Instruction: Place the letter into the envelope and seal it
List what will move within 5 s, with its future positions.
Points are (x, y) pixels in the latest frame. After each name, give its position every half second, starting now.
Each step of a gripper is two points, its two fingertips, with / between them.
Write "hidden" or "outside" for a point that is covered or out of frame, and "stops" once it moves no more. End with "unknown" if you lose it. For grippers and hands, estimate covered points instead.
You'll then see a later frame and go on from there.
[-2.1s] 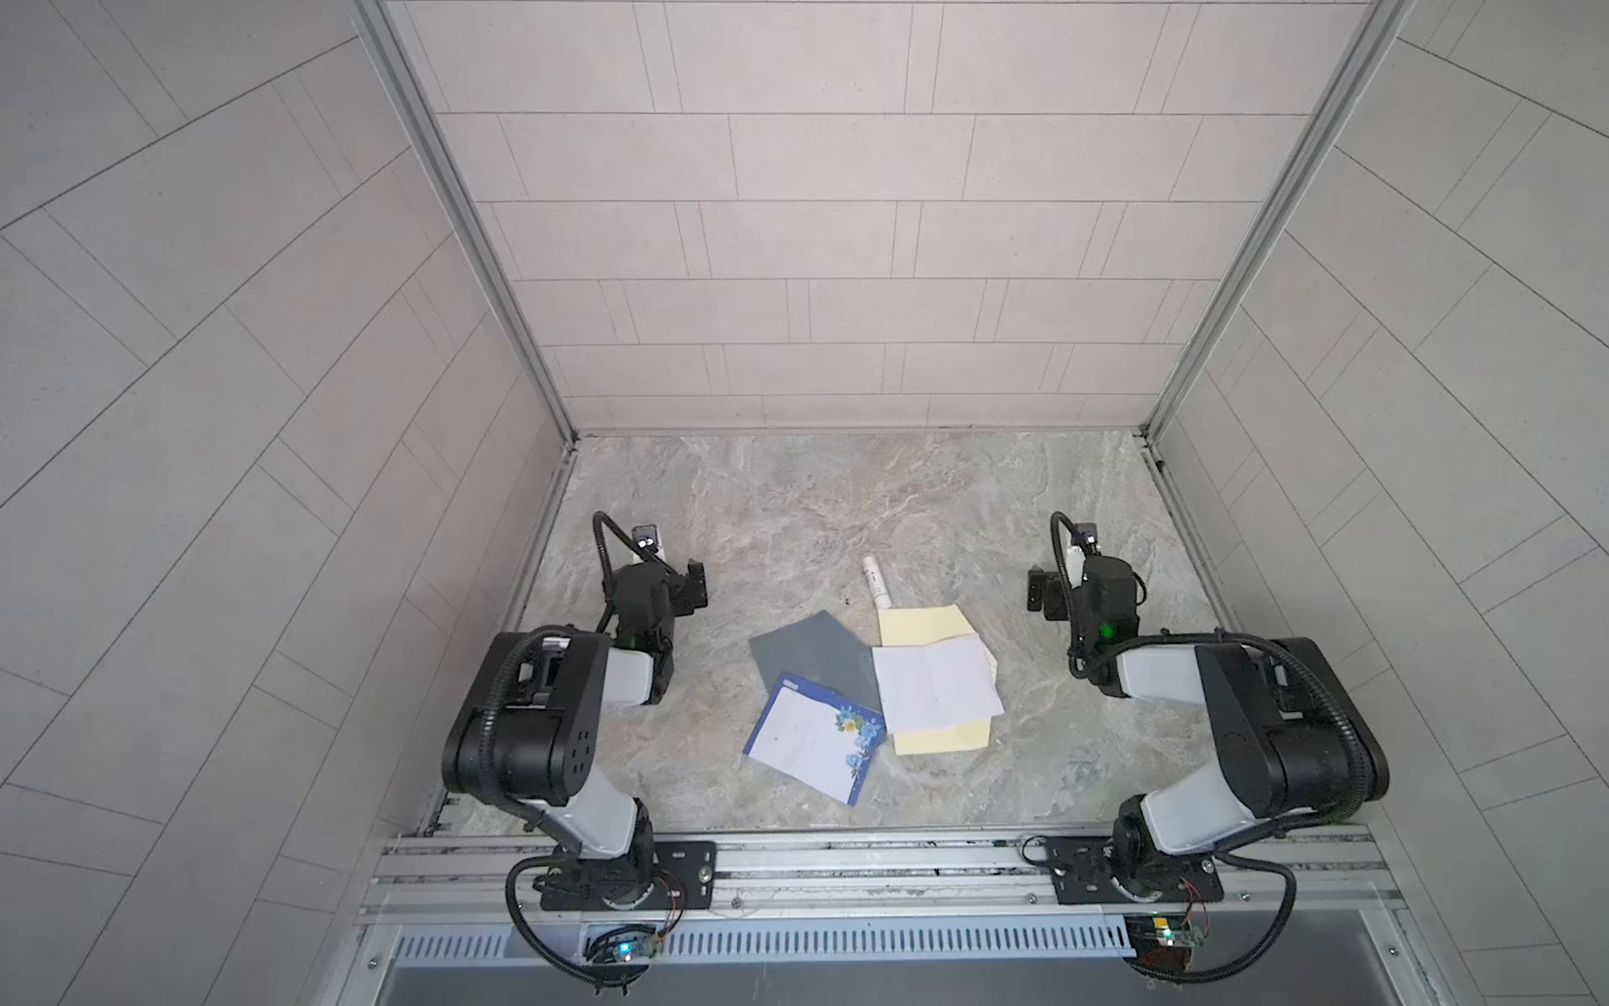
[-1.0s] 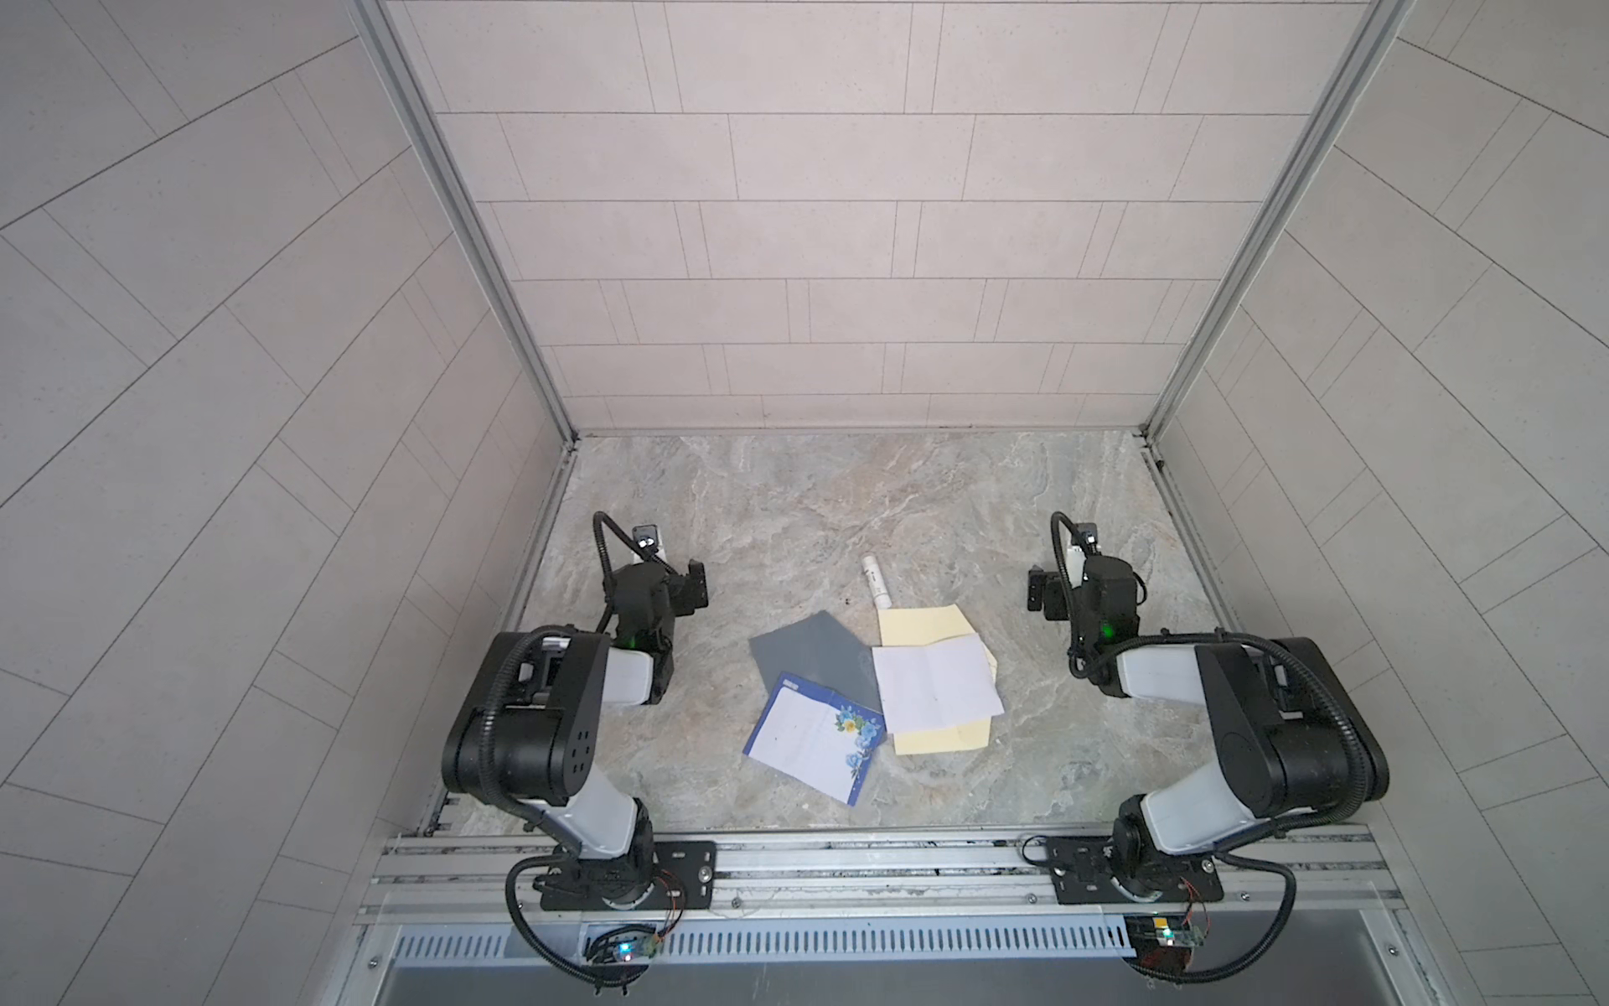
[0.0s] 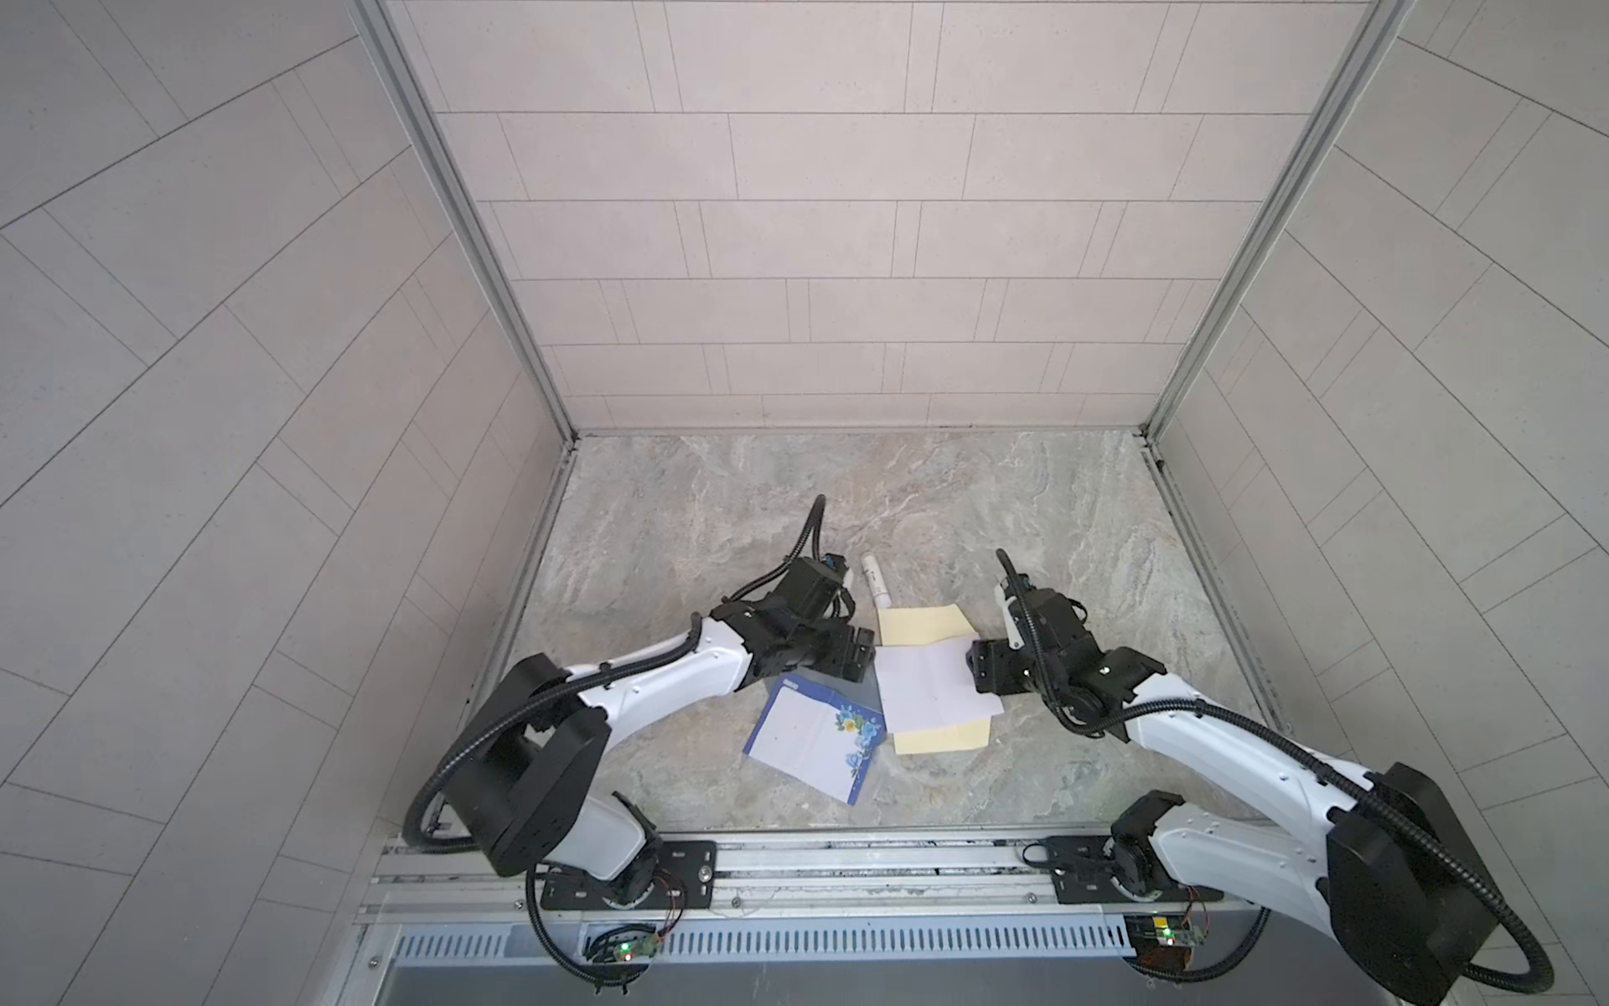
white folded letter: (938, 684) (938, 684) (938, 684) (933, 687) (935, 689) (929, 668) (945, 586) (888, 551) stops
left gripper: (872, 651)/(857, 672) (886, 677)/(873, 695) (895, 687)/(888, 704) (900, 689)/(895, 699) (907, 684)/(902, 692) (908, 628)/(902, 636) (852, 551)/(847, 556) (860, 586)/(855, 596) (872, 576)/(870, 586) (882, 571)/(875, 582) (891, 566)/(880, 578)
right gripper: (970, 661)/(981, 687) (968, 657)/(976, 683) (955, 656)/(963, 679) (940, 664)/(950, 682) (931, 652)/(938, 663) (947, 631)/(952, 639) (970, 556)/(975, 561) (920, 521)/(925, 526) (913, 531)/(918, 538) (899, 535)/(904, 541) (886, 539)/(891, 544)

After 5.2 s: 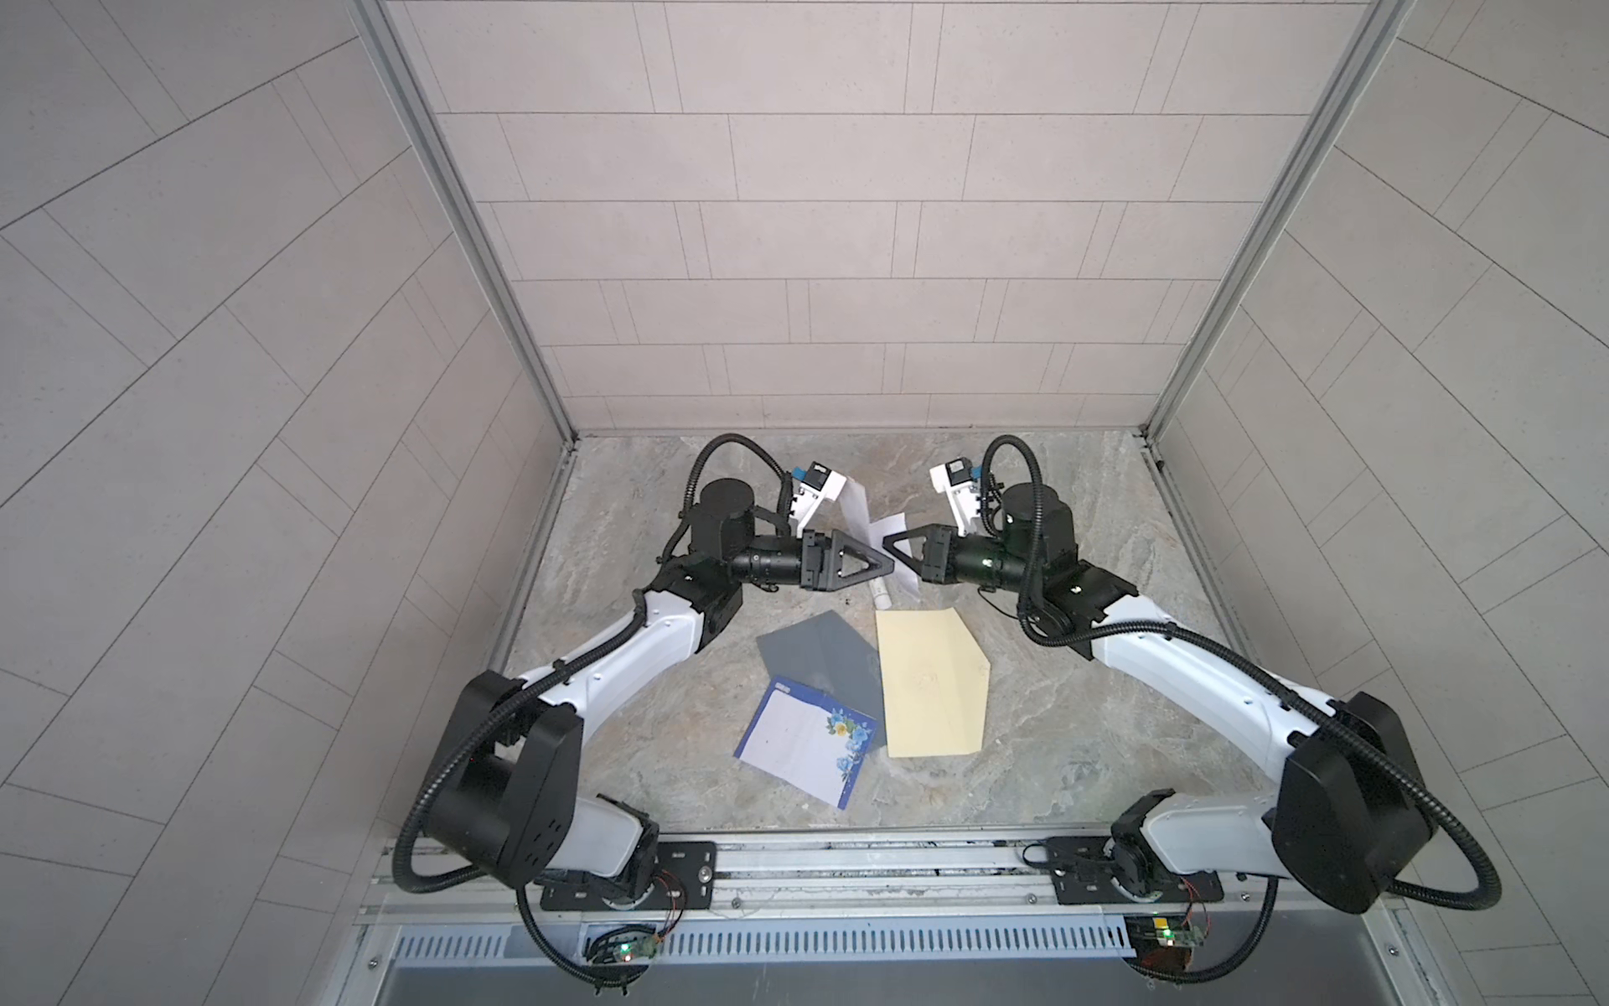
white folded letter: (877, 543) (858, 545) (902, 555) (903, 542) (884, 542) (874, 541) (867, 549) (863, 554) (864, 552) (867, 546) (909, 553)
left gripper: (895, 563)/(882, 576) (893, 567)/(878, 577) (853, 552)/(845, 562) (819, 532)/(816, 542) (823, 536)/(827, 548) (841, 546)/(848, 558) (865, 546)/(862, 553) (863, 542)/(860, 549) (862, 536)/(860, 542) (864, 526)/(861, 532) (875, 547)/(869, 557)
right gripper: (880, 541)/(885, 546) (880, 545)/(885, 550) (934, 529)/(939, 534) (940, 514)/(943, 521) (908, 513)/(912, 519) (880, 511)/(885, 517) (886, 514)/(893, 542) (895, 528)/(898, 554) (913, 532)/(903, 552) (892, 544)/(890, 557) (918, 559)/(921, 568)

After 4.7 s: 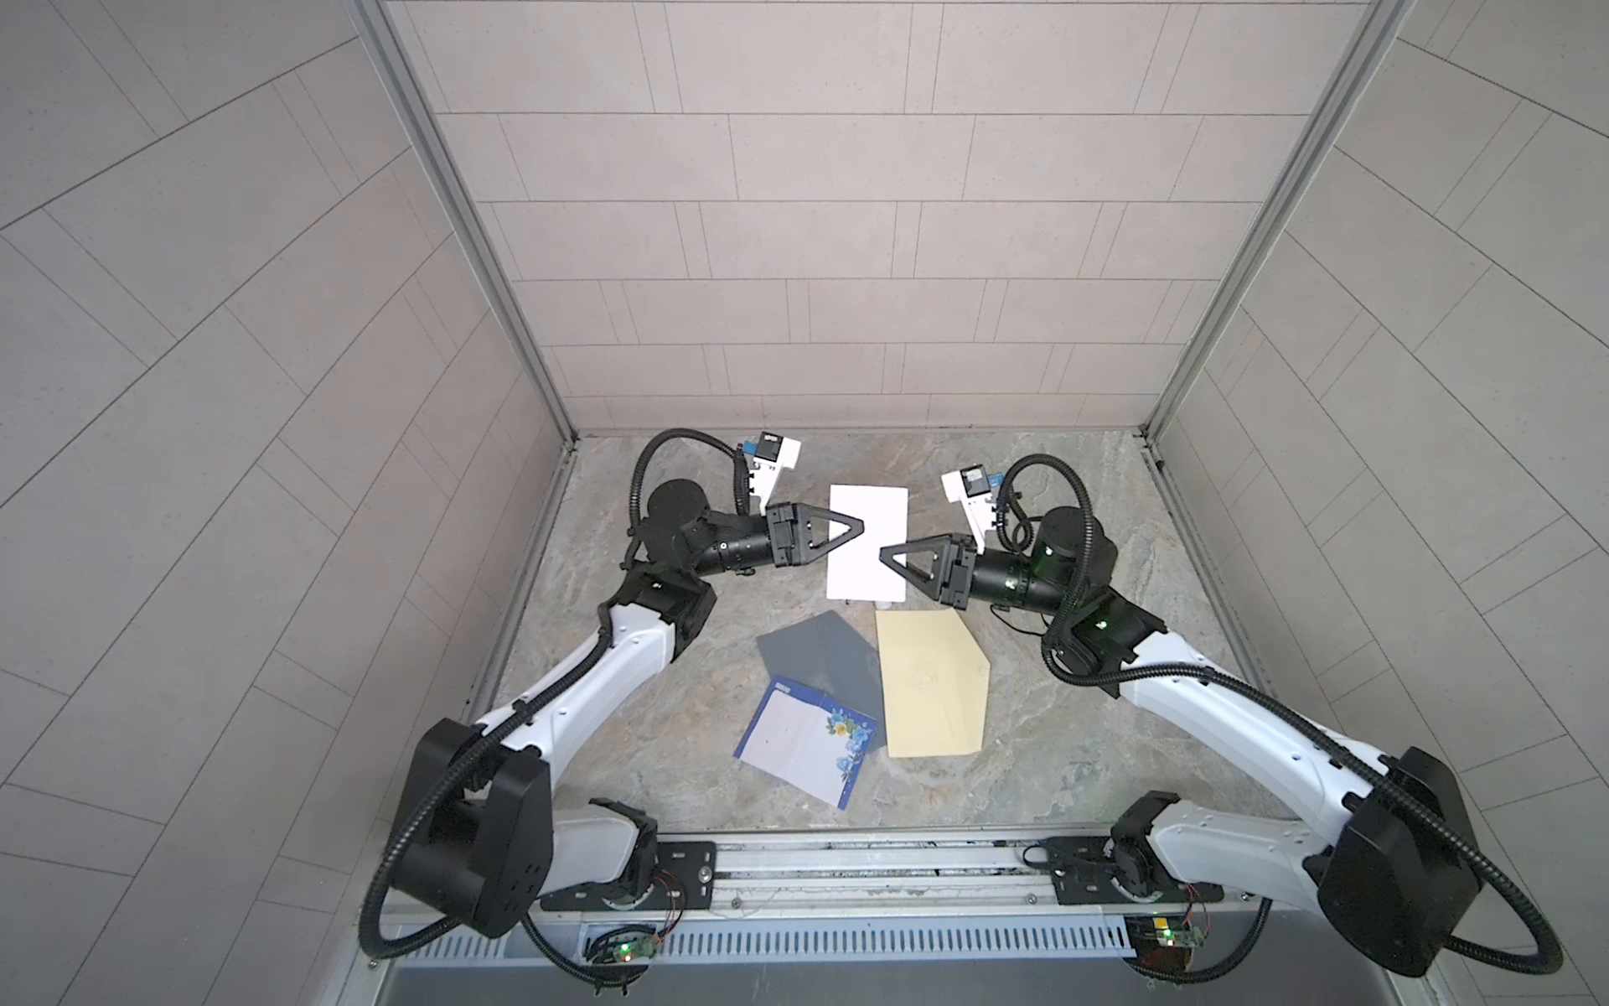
white folded letter: (867, 543) (930, 558) (979, 663) (981, 690) (973, 683) (970, 679) (975, 659) (973, 664) hidden hidden hidden
yellow envelope: (933, 682) (933, 682) (933, 684) (935, 682) (942, 681) (948, 679) (961, 667) stops
left gripper: (865, 523)/(862, 528) (880, 558)/(872, 571) (898, 671)/(892, 682) (900, 691)/(895, 701) (906, 688)/(901, 698) (913, 684)/(908, 694) (915, 677)/(910, 687) (915, 676)/(910, 686) (920, 669)/(915, 679) stops
right gripper: (877, 551)/(882, 561) (938, 563)/(940, 571) (987, 670)/(991, 680) (993, 699)/(998, 709) (981, 693)/(986, 703) (970, 687)/(975, 697) (948, 649)/(958, 666) (946, 651)/(954, 666) (925, 643)/(935, 659) stops

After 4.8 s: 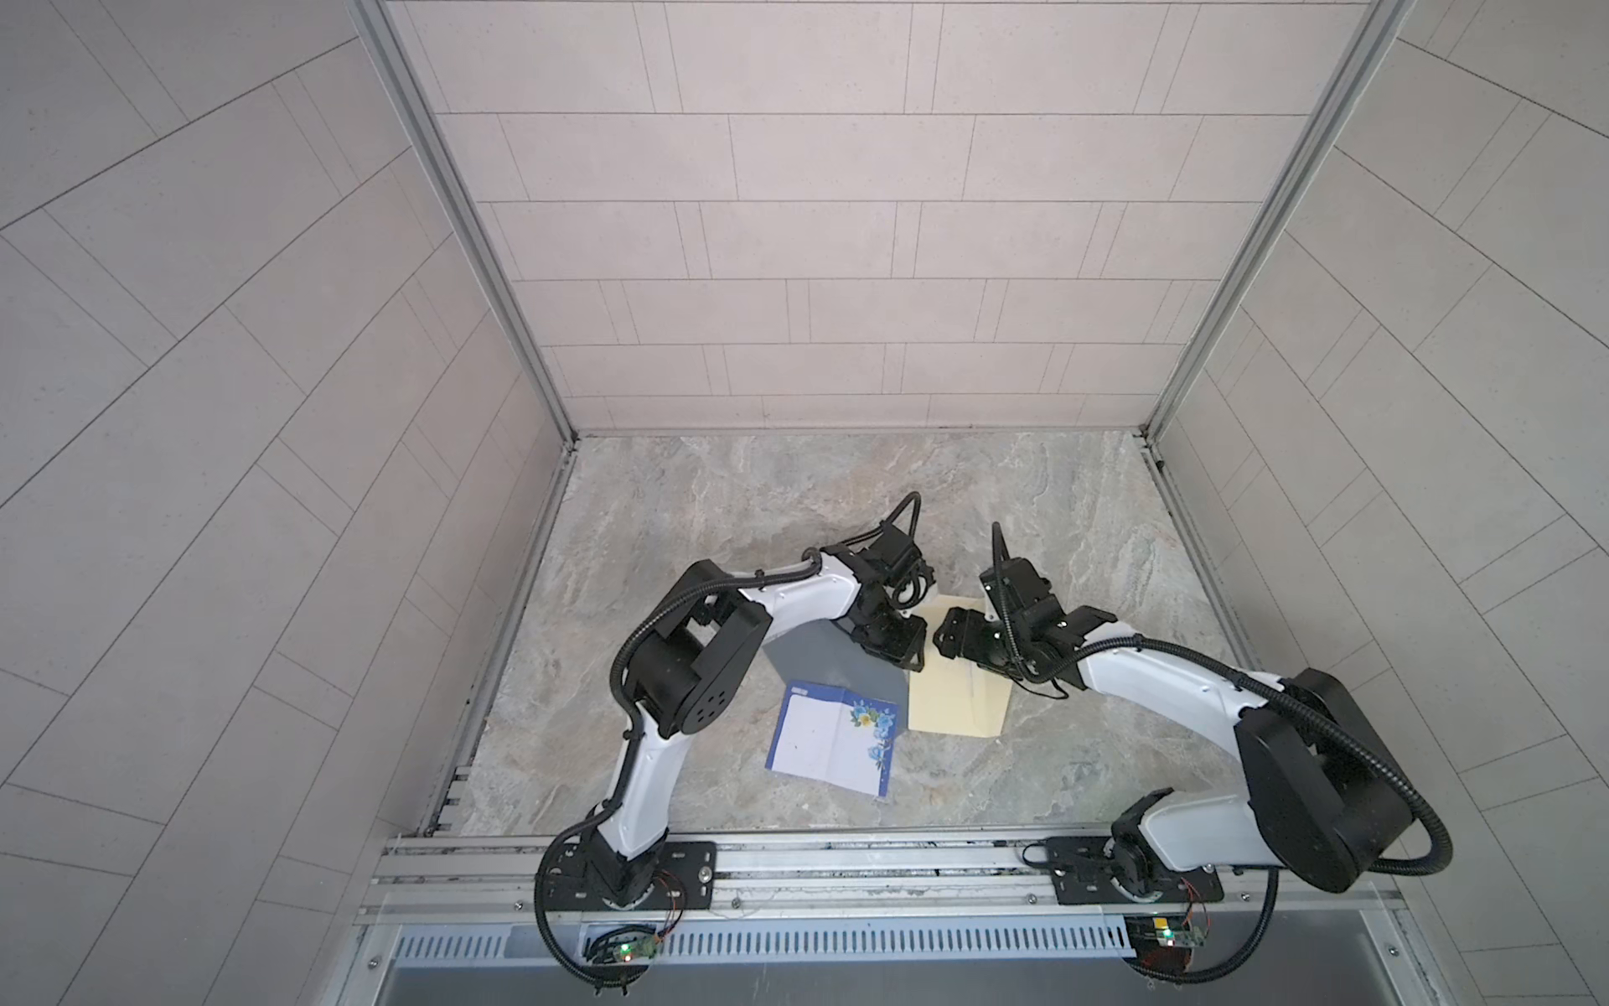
left gripper: (923, 661)/(918, 672) (923, 657)/(918, 667) (915, 626)/(908, 638) (901, 575)/(873, 585) (901, 589)/(848, 590) (887, 604)/(862, 607) (907, 593)/(895, 602) (908, 586)/(898, 596) (897, 550)/(889, 560) stops
right gripper: (933, 639)/(945, 656) (931, 643)/(945, 661) (937, 633)/(950, 653) (952, 610)/(961, 636) (955, 618)/(963, 644) (947, 612)/(956, 637) (904, 565)/(923, 591) (892, 557)/(910, 578) (892, 568)/(903, 580) (888, 588)/(898, 596) (878, 582)/(888, 589)

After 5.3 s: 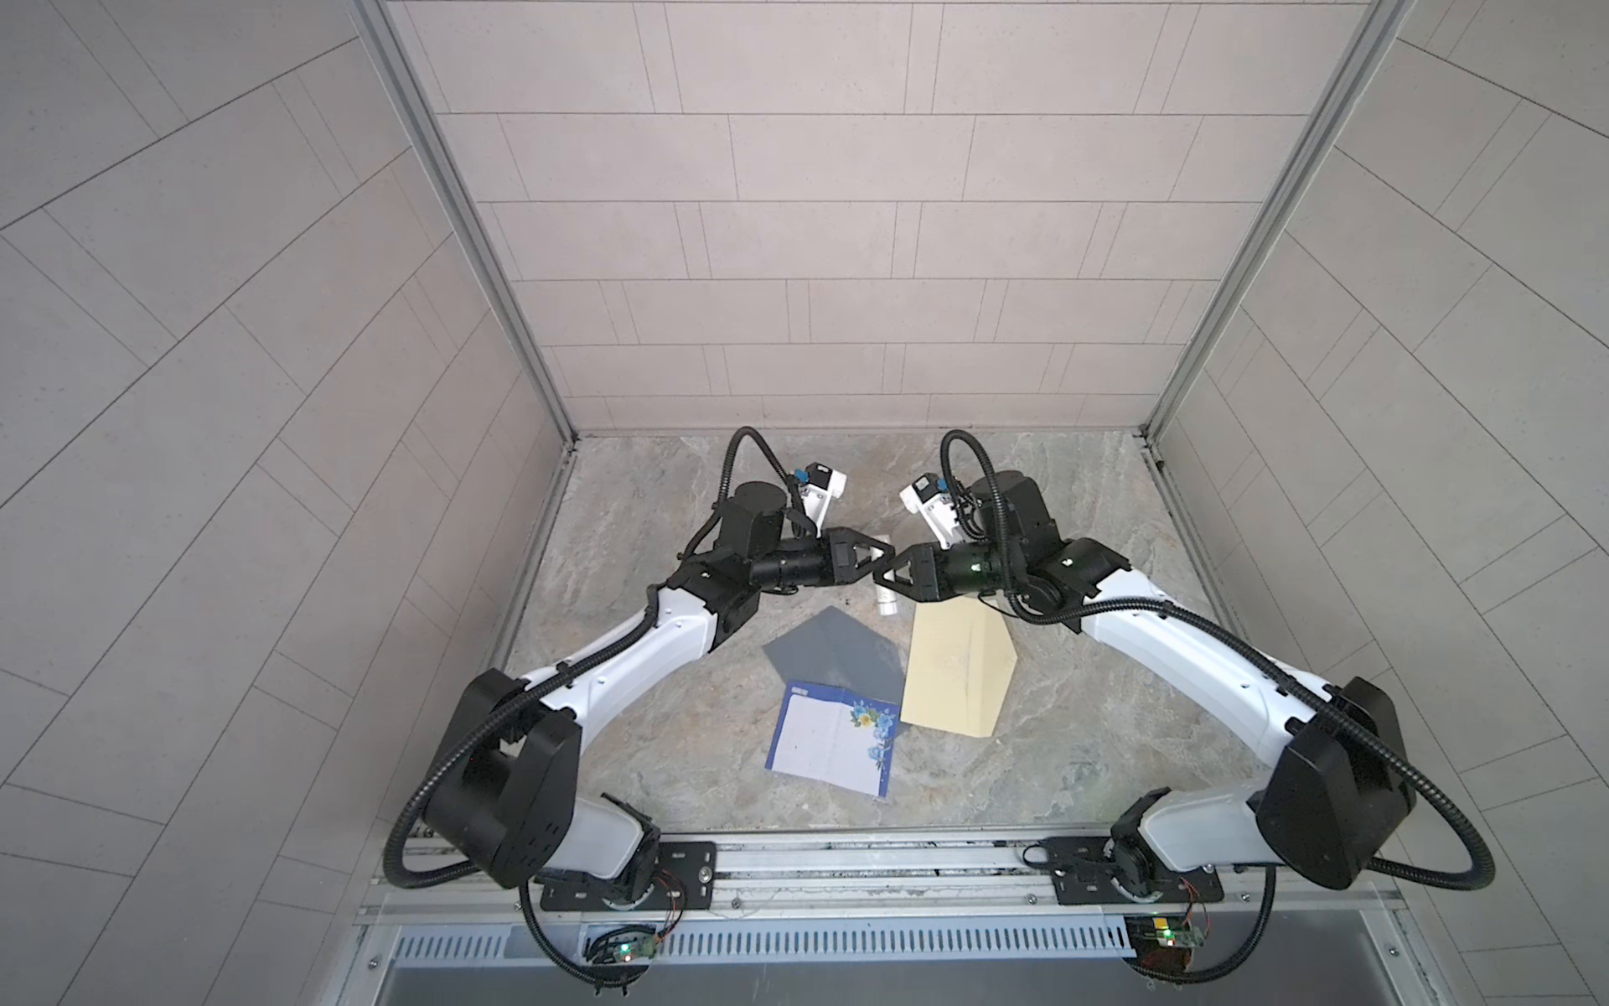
white glue stick: (882, 573) (863, 554) (835, 533) (836, 527) (835, 519) (830, 515) (825, 524) (847, 538) stops
left gripper: (893, 548)/(882, 556) (867, 529)/(854, 538) (827, 508)/(814, 521) (822, 501)/(811, 513) (819, 492)/(808, 506) (813, 486)/(802, 505) (797, 481)/(784, 514) (810, 497)/(798, 528) (822, 503)/(810, 528) (822, 502)/(812, 523) (818, 495)/(809, 510)
right gripper: (872, 576)/(882, 583) (866, 561)/(889, 580) (860, 526)/(877, 548) (841, 523)/(857, 542) (832, 520)/(846, 534) (824, 520)/(836, 530) (828, 531)/(838, 539) (849, 543)/(859, 551) stops

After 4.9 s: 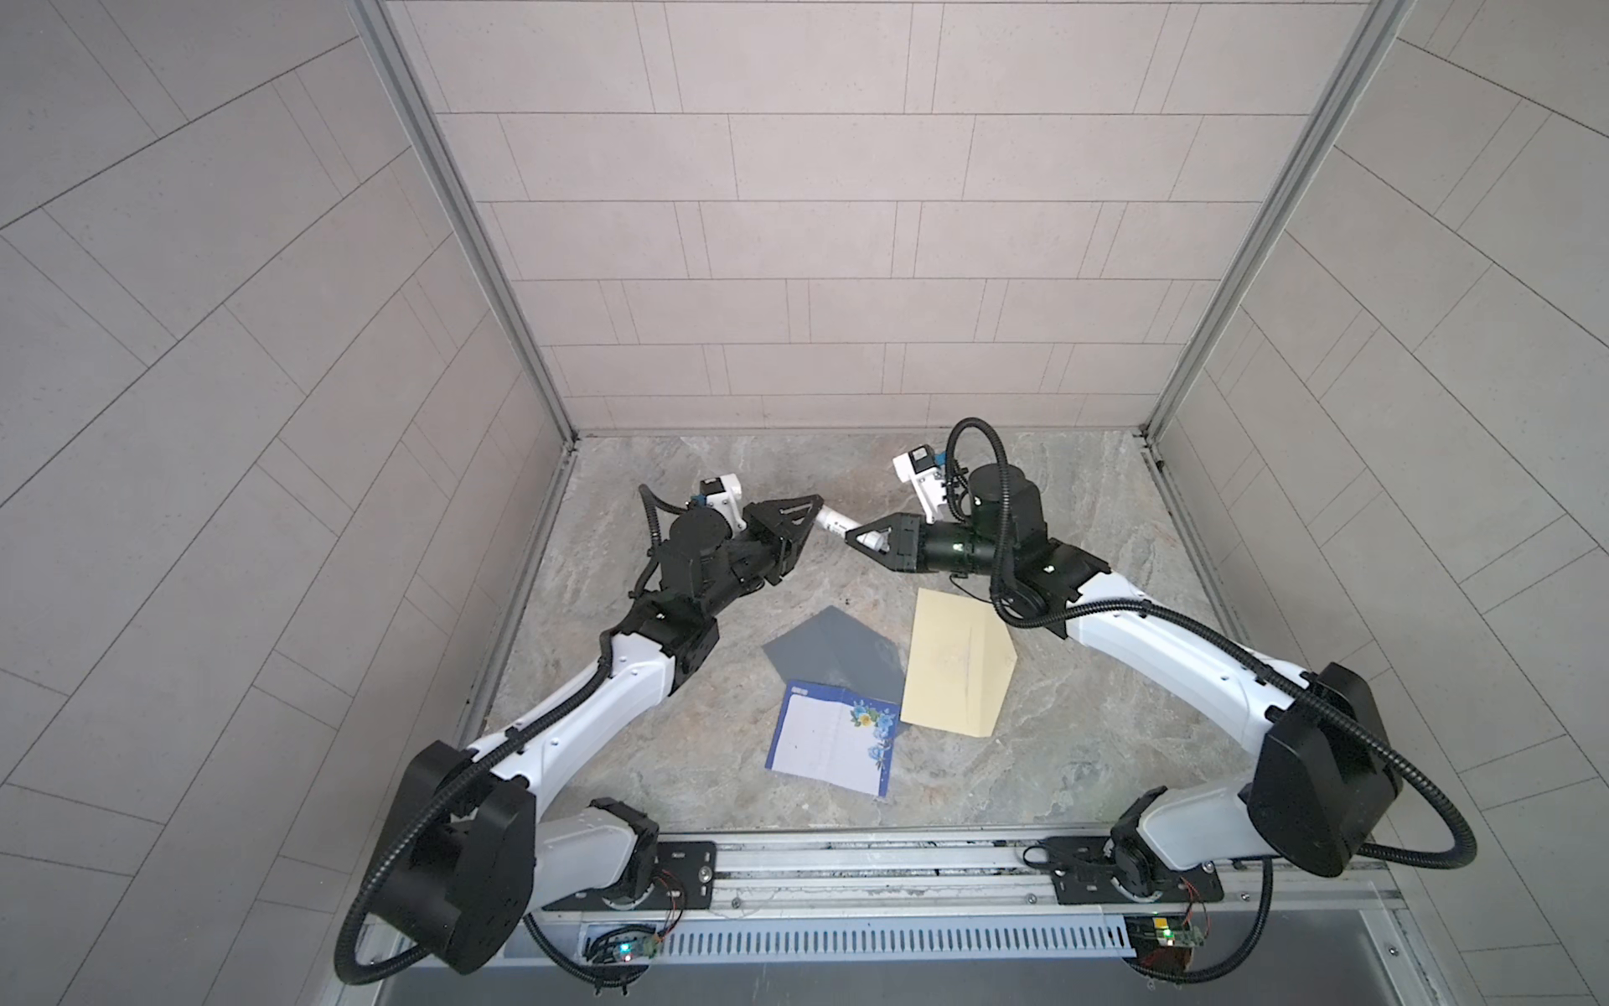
white glue stick: (845, 528) (861, 541) (889, 558) (898, 566) (908, 571) (910, 571) (920, 566) (906, 555) (880, 542) stops
left gripper: (822, 498)/(812, 513) (801, 485)/(795, 498) (797, 511)/(792, 523) (807, 578)/(797, 589) (827, 596)/(817, 606) (832, 599)/(820, 609) (809, 583)/(792, 573) (865, 544)/(848, 552) (880, 521)/(861, 537) stops
right gripper: (842, 536)/(852, 543) (857, 544)/(867, 552) (884, 561)/(894, 568) (893, 571)/(902, 578) (902, 576)/(913, 583) (905, 576)/(915, 583) (913, 571)/(923, 578) (896, 558)/(907, 566) (872, 544)/(882, 552) (860, 544)/(873, 553) (865, 553)/(882, 563)

